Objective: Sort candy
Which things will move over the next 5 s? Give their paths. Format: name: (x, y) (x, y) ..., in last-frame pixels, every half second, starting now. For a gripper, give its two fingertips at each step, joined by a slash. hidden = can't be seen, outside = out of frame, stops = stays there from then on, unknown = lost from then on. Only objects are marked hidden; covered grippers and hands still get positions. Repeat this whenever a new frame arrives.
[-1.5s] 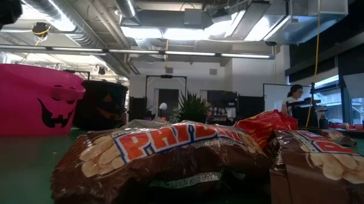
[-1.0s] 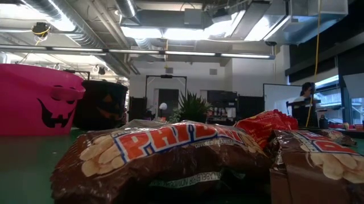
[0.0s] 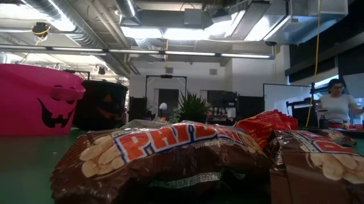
red candy packet: (266, 130) (266, 130) (266, 130) (266, 130) (266, 130) (251, 126) (226, 91) (205, 42) (191, 63) (187, 114) hidden
robot's right gripper: (224, 4)/(224, 9) (270, 47)/(270, 47) (274, 62)/(271, 72) (269, 104)/(255, 112) (262, 94)/(241, 111) (263, 154)/(252, 149) (239, 112)/(238, 113) (207, 46)/(207, 47) (194, 62)/(196, 66) (192, 63)/(195, 69) (187, 125)/(195, 125)

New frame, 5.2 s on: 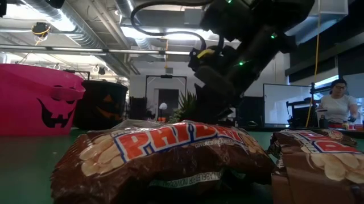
robot's right gripper: (187, 131)/(197, 130) (194, 132)/(194, 132) (180, 93)/(180, 93) outside outside outside outside outside outside outside outside

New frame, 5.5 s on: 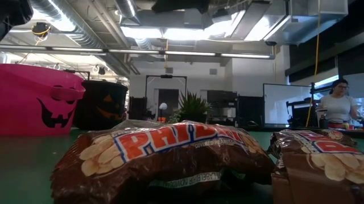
small green wrapped candy: hidden hidden hidden hidden hidden hidden (106, 45) (105, 43) (104, 41) (104, 43) (71, 51)
robot's left gripper: outside outside outside outside outside (78, 1)/outside (91, 28)/(77, 21) (100, 32)/(86, 28) (98, 34)/(92, 32) (94, 34)/(94, 34) (67, 29)/(67, 29)
robot's right gripper: outside/(154, 13) (147, 88)/(153, 91) (163, 117)/(166, 115) (165, 130)/(168, 128) (170, 148)/(171, 145) (152, 115)/(152, 115) (121, 65)/(123, 67) (114, 50)/(116, 52) (111, 48)/(114, 50) (108, 43)/(115, 50) (137, 41)/(145, 49)

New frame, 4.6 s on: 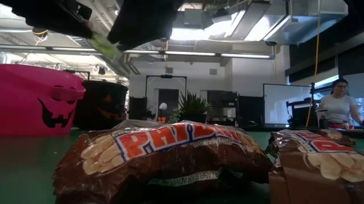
small green wrapped candy: (104, 45) (63, 53) (43, 58) hidden hidden hidden hidden hidden hidden hidden hidden
brown PayDay candy bar: (162, 162) (162, 162) (162, 162) (162, 162) (162, 162) (162, 162) (166, 161) (176, 158) (185, 144) (166, 27) (153, 27)
brown PayDay candy bar: (320, 168) (320, 168) (320, 168) (320, 168) (320, 168) (320, 168) (319, 168) (317, 168) (305, 162) stops
robot's left gripper: (91, 35)/(91, 35) (57, 34)/(57, 34) (35, 50)/(35, 50) (41, 45)/(32, 42) outside outside outside outside outside outside outside
robot's right gripper: (111, 42)/(120, 50) (142, 43)/(149, 51) (149, 46)/(155, 51) (160, 43)/(164, 49) outside/(149, 9) (219, 63)/(194, 87) (250, 111)/(210, 126) (221, 174)/(201, 162) (212, 156)/(206, 151) (181, 45)/(181, 47) (145, 36)/(147, 38)

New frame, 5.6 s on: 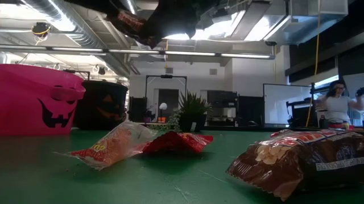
brown PayDay candy bar: (305, 162) (305, 162) (305, 162) (305, 162) (305, 162) (305, 162) (305, 162) (300, 160) (277, 147) (222, 54) (194, 26)
robot's left gripper: (130, 16)/(116, 14) (133, 26)/(128, 29) (126, 34)/(125, 35) (97, 45)/(96, 46) (88, 57)/(90, 59) (100, 15)/(93, 3) outside outside outside outside (141, 2)/outside
robot's right gripper: (141, 36)/(143, 38) (141, 35)/(143, 38) (149, 15)/(155, 22) outside outside outside (342, 35)/(285, 68) outside/(288, 159) (297, 175)/(281, 168) (223, 55)/(222, 57) (173, 35)/(175, 38)

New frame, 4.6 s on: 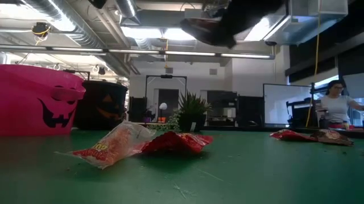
brown PayDay candy bar: (209, 32) (190, 24) (171, 17) (159, 12) (159, 10) (157, 10) (138, 10) (111, 20) (109, 62) hidden hidden
robot's left gripper: outside (145, 11)/(133, 3) (159, 17)/(152, 17) (162, 22)/(158, 23) (161, 20)/(159, 20) (160, 21)/(160, 21) (145, 18)/(145, 18) (113, 35)/(113, 35) (104, 48)/(108, 50) (111, 24)/(111, 18) outside
robot's right gripper: (211, 44)/(212, 45) (169, 34)/(171, 37) (161, 26)/(163, 30) (160, 25)/(163, 29) (161, 25)/(163, 29) (166, 21)/(169, 30) outside/(187, 6) outside outside outside outside

